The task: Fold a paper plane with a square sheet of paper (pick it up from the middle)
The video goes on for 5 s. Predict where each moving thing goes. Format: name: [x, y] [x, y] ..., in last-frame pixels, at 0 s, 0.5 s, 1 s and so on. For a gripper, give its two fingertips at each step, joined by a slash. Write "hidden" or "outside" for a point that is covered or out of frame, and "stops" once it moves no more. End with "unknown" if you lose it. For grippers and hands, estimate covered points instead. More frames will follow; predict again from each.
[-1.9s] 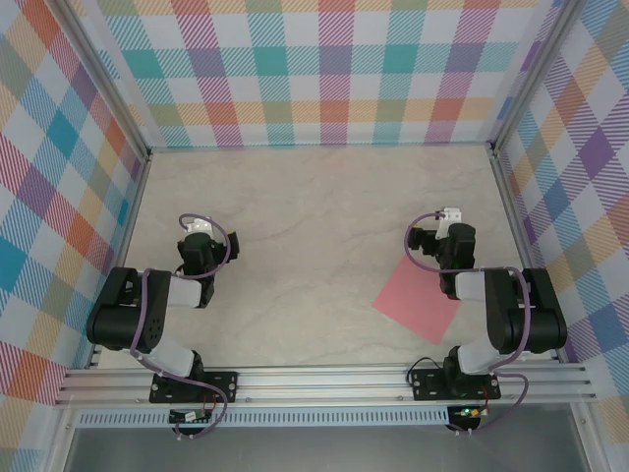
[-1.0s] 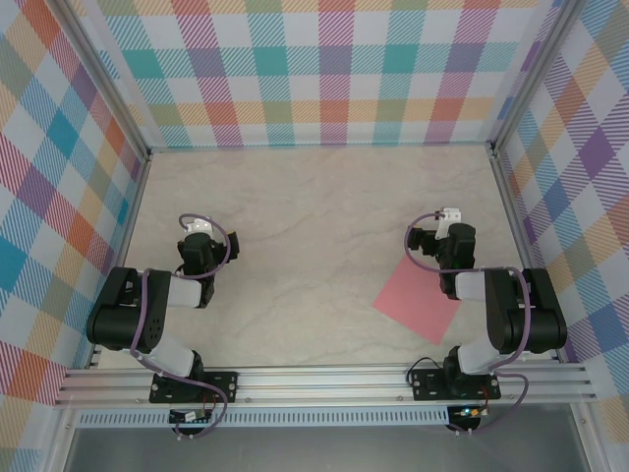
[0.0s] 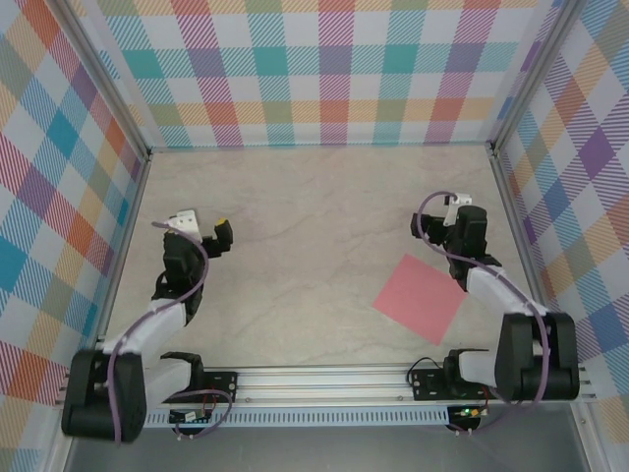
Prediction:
pink square paper sheet: [421, 298] [421, 298] [416, 295] [411, 292] [406, 289] [387, 286] [371, 284] [368, 286] [366, 288] stops
robot's left gripper: [186, 226]/[221, 221] [186, 245]/[215, 229] [231, 273]/[254, 260] [238, 285]/[261, 272] [238, 287]/[261, 274] [237, 288]/[260, 275] [248, 293]/[272, 281] [243, 288]/[270, 279] [242, 293]/[270, 283] [251, 290]/[276, 281] [273, 292]/[301, 286]
robot's right gripper: [419, 216]/[452, 219] [411, 246]/[437, 264] [403, 283]/[423, 301] [396, 279]/[418, 297] [376, 279]/[402, 287] [332, 282]/[357, 279] [352, 262]/[379, 262] [344, 275]/[370, 275] [336, 284]/[362, 283] [346, 273]/[376, 272] [344, 281]/[378, 283]

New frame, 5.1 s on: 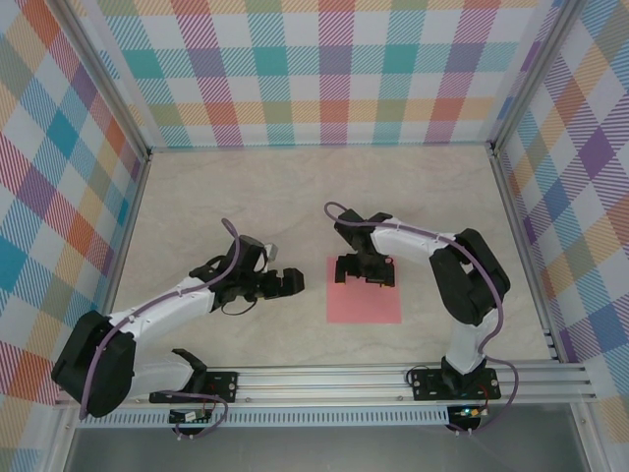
pink square paper sheet: [364, 289] [364, 289] [364, 289] [364, 289] [364, 290] [364, 292] [359, 291] [330, 282] [328, 279] [325, 283] [312, 281]
robot's left gripper: [274, 290]/[302, 285] [270, 280]/[299, 277] [267, 278]/[297, 275] [267, 278]/[297, 276] [267, 279]/[296, 276] [266, 279]/[296, 276] [265, 279]/[295, 274] [253, 274]/[283, 266] [262, 274]/[290, 268] [279, 279]/[305, 272] [263, 265]/[287, 256]
robot's right gripper: [345, 282]/[379, 285] [343, 281]/[377, 282] [342, 283]/[377, 284] [341, 287]/[375, 289] [342, 287]/[374, 289] [347, 287]/[371, 288] [350, 286]/[361, 287] [317, 272]/[327, 275] [340, 271]/[351, 276] [354, 283]/[370, 290] [342, 275]/[360, 282]

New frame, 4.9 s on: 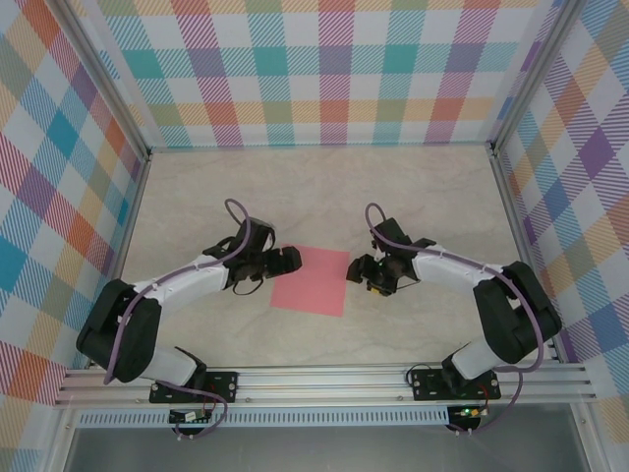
pink square paper sheet: [311, 280] [315, 282] [325, 284] [334, 284] [334, 284] [334, 285] [334, 287] [336, 285] stops
robot's left gripper: [272, 268]/[296, 262] [248, 272]/[271, 259] [253, 273]/[275, 261] [251, 272]/[274, 260] [251, 273]/[274, 262] [250, 273]/[275, 262] [248, 273]/[273, 262] [247, 271]/[272, 260] [265, 276]/[288, 266] [276, 274]/[299, 265] [283, 273]/[303, 266]
robot's right gripper: [350, 280]/[367, 288] [307, 282]/[324, 285] [332, 295]/[349, 295] [319, 271]/[350, 272] [315, 283]/[349, 284] [319, 285]/[346, 285] [327, 283]/[338, 283] [309, 268]/[318, 271] [325, 277]/[336, 282] [336, 278]/[357, 285] [343, 281]/[369, 288]

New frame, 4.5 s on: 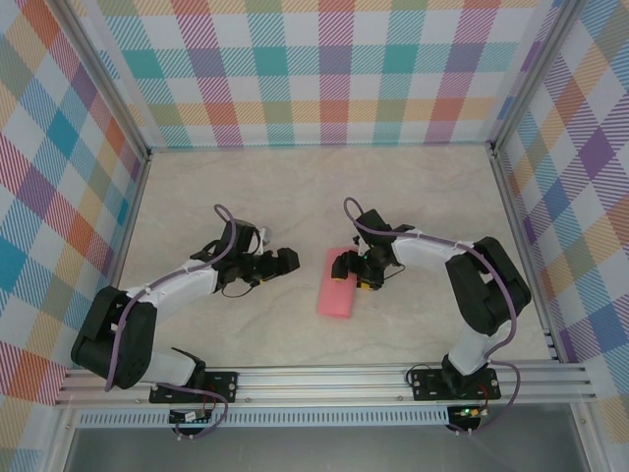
robot's left gripper: [276, 274]/[299, 265] [283, 273]/[303, 266] [292, 270]/[308, 265] [302, 270]/[312, 267] [314, 273]/[317, 272] [324, 277]/[324, 277] [329, 279]/[329, 279] stops
robot's right gripper: [336, 278]/[358, 285] [343, 281]/[369, 288] [340, 279]/[369, 288] [337, 278]/[369, 289] [337, 279]/[369, 289] [337, 279]/[370, 289] [337, 280]/[370, 289] [337, 280]/[370, 289] [339, 277]/[371, 287] [345, 272]/[346, 273] [344, 283]/[345, 284]

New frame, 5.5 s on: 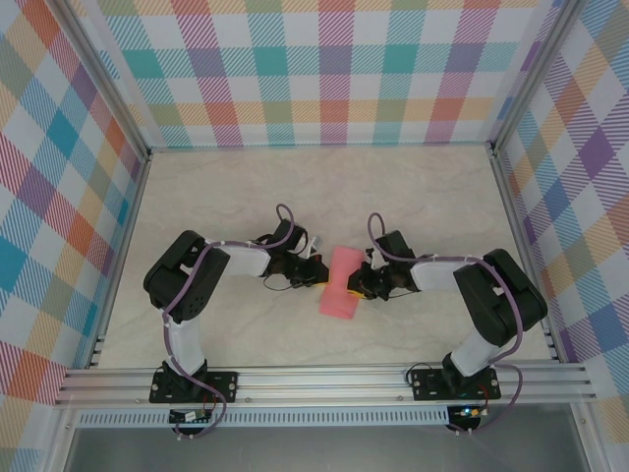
robot's right gripper: [347, 289]/[349, 291] [348, 288]/[352, 290] [346, 294]/[350, 296] [349, 300]/[353, 302] [344, 299]/[348, 301] [346, 306]/[350, 309] [345, 316]/[349, 318] [346, 316]/[350, 318] [351, 314]/[356, 316] [348, 284]/[353, 286] [348, 289]/[353, 291]

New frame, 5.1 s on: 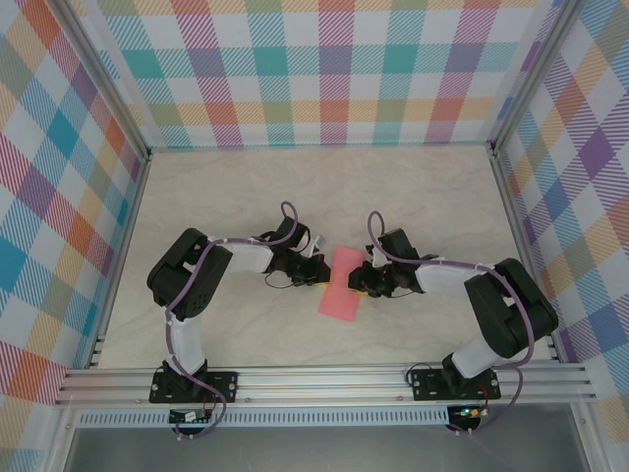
robot's right gripper: [348, 286]/[352, 288] [349, 280]/[353, 282] [347, 267]/[351, 269] [351, 273]/[356, 276] [354, 267]/[359, 269] [353, 255]/[358, 258] [356, 258]/[361, 261] [359, 257]/[363, 260] [358, 248]/[362, 251] [358, 253]/[362, 256] [356, 271]/[361, 274]

